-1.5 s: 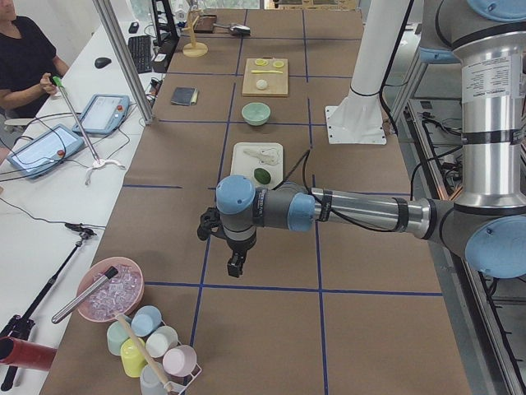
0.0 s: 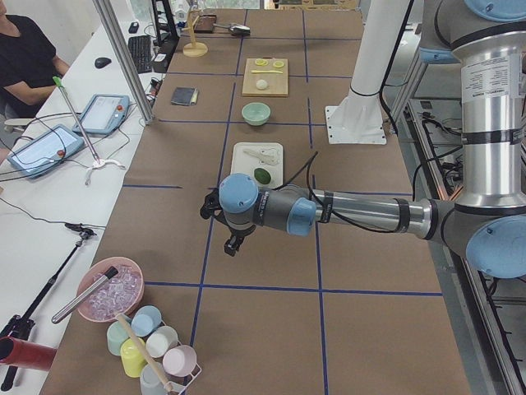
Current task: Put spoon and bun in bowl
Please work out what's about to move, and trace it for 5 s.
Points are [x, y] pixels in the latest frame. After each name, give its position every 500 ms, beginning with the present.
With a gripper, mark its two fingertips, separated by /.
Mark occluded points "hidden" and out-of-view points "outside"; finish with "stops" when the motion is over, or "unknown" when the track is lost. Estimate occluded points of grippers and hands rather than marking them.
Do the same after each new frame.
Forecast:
white spoon: [260, 156] hidden hidden hidden [260, 156] [260, 155] [262, 153] [260, 143] [255, 126] [250, 110] hidden
robot's left gripper: [236, 248]/[251, 224] [240, 216]/[255, 195] [242, 172]/[256, 156] [250, 152]/[262, 139] [249, 157]/[262, 146] [252, 160]/[263, 150] [258, 155]/[260, 154] [257, 143]/[258, 142] [254, 113]/[254, 112] [249, 105]/[249, 104] [247, 110]/[249, 105]
robot's right gripper: [278, 8]/[276, 2] [277, 9]/[276, 3] [278, 10]/[276, 6] [278, 11]/[276, 8] [278, 13]/[276, 10] [278, 14]/[277, 11] [278, 14]/[277, 11] [278, 15]/[277, 12] [278, 22]/[276, 19] [275, 36]/[275, 32] [274, 52]/[274, 46]

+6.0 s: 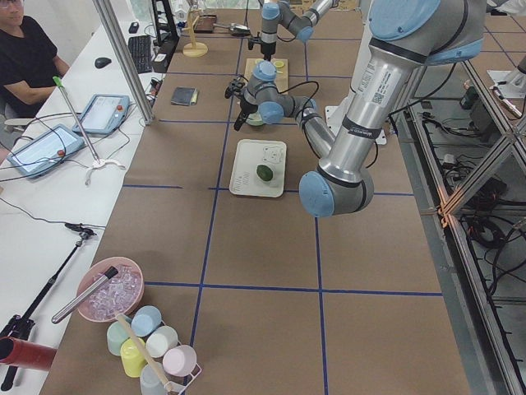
robot's left gripper: [237, 130]/[245, 118] [237, 132]/[246, 119] [237, 133]/[246, 120] [237, 134]/[246, 121] [237, 134]/[246, 121] [238, 137]/[247, 124] [236, 139]/[246, 126] [234, 142]/[244, 129] [226, 147]/[236, 135] [205, 180]/[220, 164] [203, 230]/[219, 208]
robot's right gripper: [266, 80]/[268, 72] [266, 85]/[267, 77] [265, 87]/[266, 79] [264, 87]/[264, 81] [261, 86]/[261, 84] [256, 88]/[256, 88] [258, 99]/[258, 99] [261, 105]/[262, 103] [254, 100]/[259, 93] [252, 65]/[258, 60] [254, 35]/[257, 30]

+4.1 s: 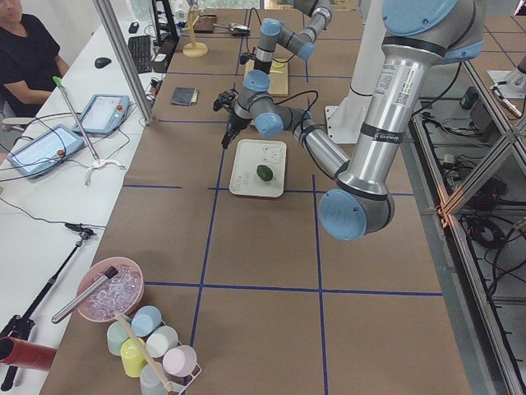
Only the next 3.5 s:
robot's left gripper: [222, 150]/[234, 137] [202, 189]/[219, 173] [206, 233]/[222, 211] [218, 246]/[232, 222] [224, 249]/[235, 224] [231, 257]/[241, 231] [240, 270]/[249, 243] [240, 270]/[249, 243]
robot's right gripper: [253, 97]/[258, 91] [252, 58]/[258, 54] [255, 32]/[258, 27] [260, 16]/[260, 9] [266, 13]/[265, 6] stops

